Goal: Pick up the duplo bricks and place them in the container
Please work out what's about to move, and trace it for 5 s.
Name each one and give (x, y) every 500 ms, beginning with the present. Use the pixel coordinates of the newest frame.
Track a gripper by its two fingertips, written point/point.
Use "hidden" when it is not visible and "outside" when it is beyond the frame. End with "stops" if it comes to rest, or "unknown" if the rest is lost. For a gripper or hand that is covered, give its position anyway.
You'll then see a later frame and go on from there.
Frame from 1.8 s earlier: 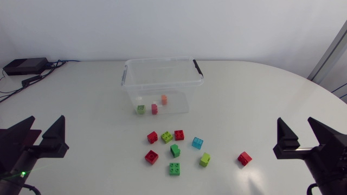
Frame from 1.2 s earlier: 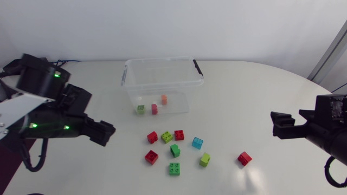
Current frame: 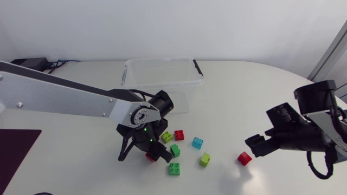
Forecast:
red duplo brick: (151, 157) (151, 112) (146, 80) (146, 81) (149, 90) (151, 98) stops
red duplo brick: (245, 159) (244, 158) (244, 158) (227, 133) (204, 103) (182, 72) (177, 80) (178, 97) (178, 104) stops
red duplo brick: hidden (152, 137) (152, 137) (152, 137) (152, 137) (152, 137) (151, 127) (149, 115) (141, 85) (138, 68) (147, 103)
translucent blue duplo brick: (197, 143) (197, 143) (197, 143) (197, 143) (197, 143) (197, 143) (197, 143) (197, 143) (197, 143) (198, 141) (200, 117)
red duplo brick: hidden (155, 109) (155, 109) (158, 108) (163, 106) (168, 104) (166, 105) (162, 106) (160, 107) (162, 106) (167, 104)
orange duplo brick: hidden (164, 100) (164, 100) (164, 100) (164, 99) (164, 99) (161, 98) (158, 97) stops
robot's left gripper: (150, 155)/(156, 159) (147, 112)/(155, 116) (139, 75)/(147, 77) (135, 72)/(149, 74) (128, 76)/(146, 84) (148, 128)/(159, 143) (148, 133)/(156, 148) (149, 133)/(152, 137) (142, 87)/(146, 91) (139, 64)/(144, 65) (137, 58)/(153, 62)
robot's right gripper: (243, 145)/(264, 136) (238, 167)/(252, 156) (241, 167)/(244, 163) (226, 130)/(230, 126) (196, 74)/(200, 71) (176, 65)/(181, 63) (184, 73)/(202, 61) (194, 142)/(206, 125) (194, 156)/(201, 141) (197, 148)/(199, 143) (198, 123)/(201, 118)

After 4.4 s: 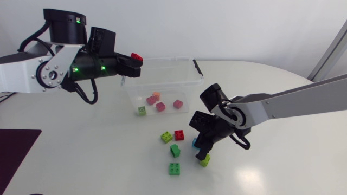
red duplo brick: (136, 59) (146, 103) (149, 103) hidden hidden hidden hidden hidden (149, 103) (150, 105) (152, 107)
translucent blue duplo brick: (197, 144) (202, 131) (191, 64) hidden hidden (182, 96) stops
lime duplo brick: (166, 137) (166, 137) (166, 137) (166, 137) hidden hidden hidden (160, 109) (150, 79) (146, 78) (146, 92)
red duplo brick: (160, 107) (166, 105) (170, 103) stops
robot's left gripper: (138, 64)/(143, 66) (139, 58)/(154, 62) (136, 78)/(152, 91) (154, 120)/(166, 135) (156, 127)/(168, 141) (159, 130)/(170, 143) (164, 137)/(168, 142) (156, 115)/(161, 120) (146, 76)/(153, 80) (138, 64)/(152, 68) (130, 71)/(149, 81)
robot's right gripper: (196, 148)/(198, 144) (201, 136)/(203, 131) (188, 71)/(192, 67) (171, 67)/(178, 63) (183, 75)/(201, 64) (206, 124)/(223, 109) (209, 162)/(221, 141) (202, 175)/(210, 154) (201, 165)/(204, 157) (203, 143)/(207, 135) (187, 67)/(194, 61)

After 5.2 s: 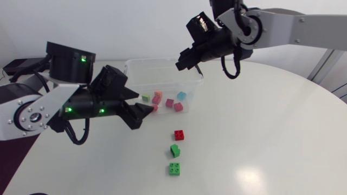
green duplo brick: (175, 169) (175, 169) (175, 169) (175, 169) hidden (156, 103) (149, 73) (150, 81) (150, 90) (149, 98) (149, 101)
green duplo brick: (175, 151) (175, 151) hidden hidden hidden (175, 151) hidden hidden hidden (184, 101) (184, 102)
robot's left gripper: (139, 98)/(155, 112) (160, 141)/(167, 163) (173, 159)/(175, 183) (175, 168)/(176, 183) (172, 168)/(172, 178) (152, 97)/(156, 104) (144, 67)/(150, 70) (141, 63)/(158, 69) (113, 50)/(137, 57) (84, 53)/(113, 60) (47, 62)/(80, 67)
robot's right gripper: (179, 64)/(185, 59) (182, 64)/(199, 56) (216, 110)/(234, 98) (222, 134)/(239, 118) (213, 147)/(228, 129) (177, 154)/(192, 137) (170, 157)/(180, 148) (183, 138)/(188, 135) (189, 75)/(195, 73) (170, 72)/(177, 69) (169, 67)/(193, 56)

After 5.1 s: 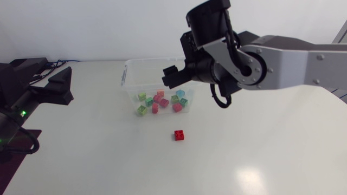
red duplo brick: (179, 135) (179, 135) (179, 135) (180, 135) (181, 135) (185, 111) (180, 65) (175, 84) (170, 93) stops
robot's left gripper: (42, 66)/(76, 71) (45, 95)/(78, 99) (44, 104)/(76, 108) (41, 112)/(73, 115) (47, 120)/(77, 122) (38, 121)/(69, 121) (32, 122)/(63, 120) (32, 122)/(63, 120) (32, 122)/(63, 120) (32, 122)/(64, 120) (36, 121)/(67, 121)
robot's right gripper: (171, 77)/(195, 67) (179, 121)/(203, 115) (168, 136)/(191, 132) (171, 138)/(190, 136) (177, 138)/(185, 136) (186, 112)/(195, 110) (173, 56)/(182, 54) (166, 72)/(178, 69) (184, 38)/(210, 34) (274, 50)/(311, 46) (289, 91)/(328, 88)

